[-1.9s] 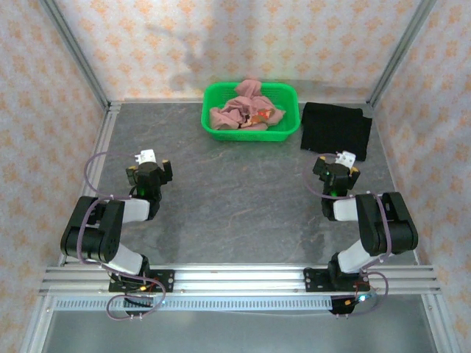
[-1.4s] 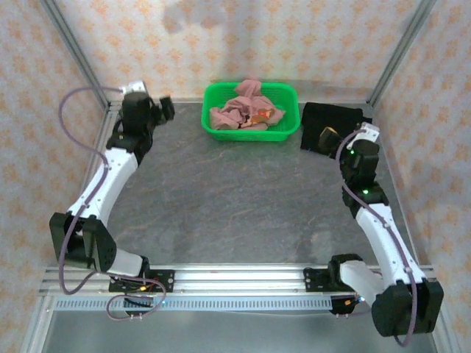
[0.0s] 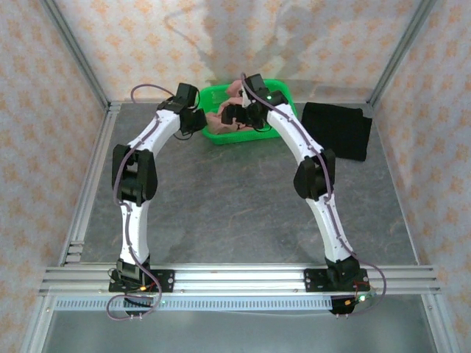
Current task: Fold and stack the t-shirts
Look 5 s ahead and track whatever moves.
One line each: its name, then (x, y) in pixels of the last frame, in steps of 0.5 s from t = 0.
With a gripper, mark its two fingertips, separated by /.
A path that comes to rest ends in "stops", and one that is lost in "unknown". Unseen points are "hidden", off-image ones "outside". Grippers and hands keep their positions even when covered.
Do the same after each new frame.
pink t-shirt: (237, 112) (232, 118) (233, 115) (242, 99) (276, 106) (280, 130) (274, 156) (269, 171) (265, 178) (263, 180) (261, 181)
green plastic basket: (247, 112) (244, 116) (242, 119) (241, 119) (240, 119) (196, 124) (142, 130) (130, 127) (129, 124) stops
robot's left gripper: (200, 126)/(200, 126) (201, 140)/(201, 140) (202, 144)/(202, 143) (190, 137)/(201, 129) (196, 143)/(207, 135) (178, 145)/(179, 144) (119, 164)/(120, 162) (114, 160)/(115, 155) (122, 156)/(129, 136) (173, 158)/(189, 143) (192, 188)/(207, 183)
robot's right gripper: (225, 121)/(246, 124) (223, 128)/(242, 129) (227, 126)/(227, 126) (232, 71)/(232, 71) (308, 51)/(308, 51) (313, 54)/(313, 54) (275, 81)/(276, 81) (239, 122)/(239, 122) (205, 145)/(217, 147) (252, 142)/(274, 144) (268, 158)/(293, 162)

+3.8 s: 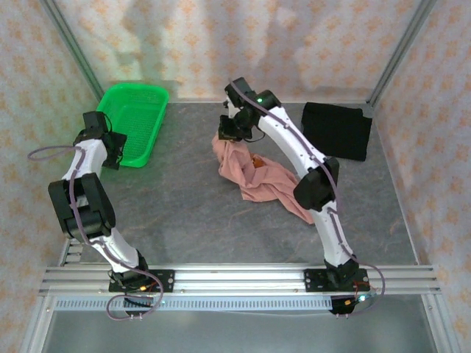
pink t-shirt: (266, 177) (264, 179) (262, 181) (260, 182) (260, 181) (259, 181) (249, 183) (239, 188) stops
robot's left gripper: (116, 161)/(121, 143) (146, 144)/(159, 127) (177, 182)/(192, 172) (197, 192)/(211, 192) (201, 191)/(207, 191) (197, 178)/(198, 178) (177, 194)/(177, 194) (157, 224)/(159, 222) (165, 233)/(174, 221) (169, 248)/(177, 237) (170, 247)/(177, 236)
robot's right gripper: (221, 139)/(224, 139) (216, 143)/(233, 144) (269, 157)/(294, 160) (269, 159)/(295, 163) (272, 163)/(297, 168) (284, 179)/(309, 186) (287, 189)/(307, 196) (298, 193)/(307, 196) (292, 187)/(310, 192) (285, 178)/(307, 184) (282, 177)/(305, 183)

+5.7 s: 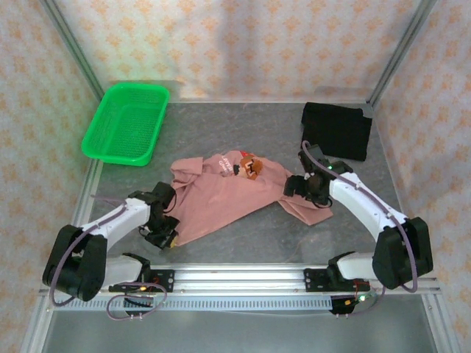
pink t-shirt: (237, 191) (241, 187) (241, 185) (241, 184) (244, 175) (242, 180) (241, 185) stops
robot's left gripper: (174, 242)/(174, 242) (178, 201)/(178, 201) (175, 194)/(175, 194) (174, 182)/(174, 182) (160, 140)/(160, 140) (157, 195)/(157, 195) (158, 217)/(158, 217) stops
robot's right gripper: (290, 192)/(313, 198) (317, 200)/(337, 211) (324, 213)/(333, 222) (329, 195)/(329, 195) (342, 150)/(342, 150) (322, 207)/(326, 212) (309, 190)/(320, 201) (296, 187)/(306, 194) (295, 186)/(301, 189) (295, 187)/(295, 187) (285, 228)/(286, 229)

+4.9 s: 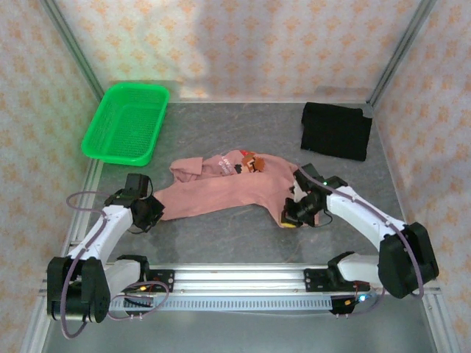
pink t-shirt: (239, 187) (241, 190) (243, 190) (243, 190) (243, 190) (242, 186) (240, 181) (238, 176) (242, 181) (239, 161) (237, 107)
robot's left gripper: (159, 216)/(159, 216) (159, 219)/(159, 219) (160, 216)/(160, 216) (160, 216)/(161, 216) (160, 215)/(160, 215) (160, 216)/(160, 216) (159, 202)/(160, 202) (156, 162)/(156, 162) (159, 184)/(159, 184) (148, 127)/(148, 127) (102, 43)/(102, 43)
robot's right gripper: (283, 223)/(283, 223) (295, 226)/(307, 233) (310, 206)/(319, 215) (307, 206)/(314, 214) (308, 212)/(314, 219) (312, 216)/(313, 217) (318, 193)/(318, 193) (319, 154)/(319, 154) (317, 200)/(317, 200) (330, 119)/(330, 119) (371, 12)/(371, 12)

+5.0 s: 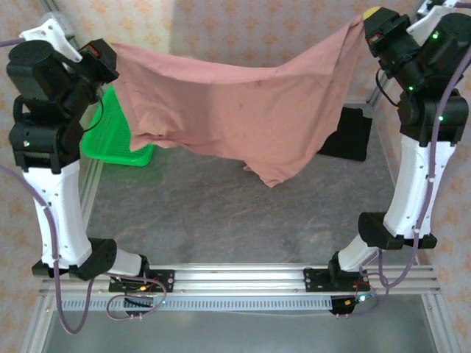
pink t-shirt: (237, 106) (233, 119) (235, 140) (239, 163) (242, 181) (241, 176) (242, 175) (241, 187) (241, 190) stops
robot's left gripper: (105, 44)/(105, 44) (72, 52)/(72, 52) (91, 78)/(91, 78) (142, 117)/(142, 117) (162, 131)/(162, 131) (158, 122)/(158, 122) (155, 122)/(155, 122) (156, 144)/(156, 144) (155, 153)/(156, 152) (154, 153)/(154, 153) (153, 159)/(154, 159)
robot's right gripper: (367, 14)/(367, 14) (431, 12)/(431, 12) (427, 24)/(427, 24) (342, 75)/(342, 75) (319, 99)/(319, 99) (317, 89)/(317, 89) (313, 80)/(313, 80) (320, 112)/(320, 112) (320, 139)/(320, 139) (321, 152)/(321, 152) (322, 173)/(322, 173)

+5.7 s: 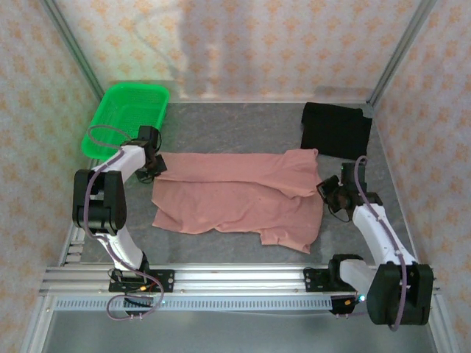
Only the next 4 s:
robot's left gripper: (153, 174)/(153, 174) (152, 178)/(154, 177) (159, 158)/(170, 153) (191, 140)/(202, 136) (189, 153)/(197, 149) (188, 158)/(196, 155) (188, 159)/(195, 156) (183, 160)/(189, 157) (183, 159)/(191, 155)
robot's right gripper: (321, 190)/(321, 190) (321, 200)/(321, 200) (319, 207)/(325, 219) (316, 152)/(326, 162) (311, 155)/(318, 161) (310, 159)/(318, 165) (313, 161)/(316, 164) (324, 161)/(324, 161) (321, 168)/(323, 170)

